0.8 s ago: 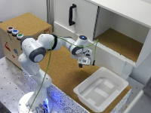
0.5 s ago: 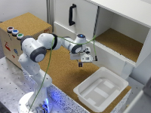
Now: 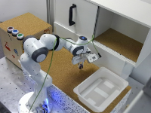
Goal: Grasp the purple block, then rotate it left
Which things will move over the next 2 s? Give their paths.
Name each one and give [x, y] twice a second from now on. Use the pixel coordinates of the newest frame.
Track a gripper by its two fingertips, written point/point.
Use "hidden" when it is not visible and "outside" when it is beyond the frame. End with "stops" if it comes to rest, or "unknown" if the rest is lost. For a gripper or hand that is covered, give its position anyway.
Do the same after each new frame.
gripper: [83, 63]/[80, 64] [82, 64]/[80, 66] [84, 62]/[81, 64] [82, 58]/[77, 61] [82, 60]/[74, 58]

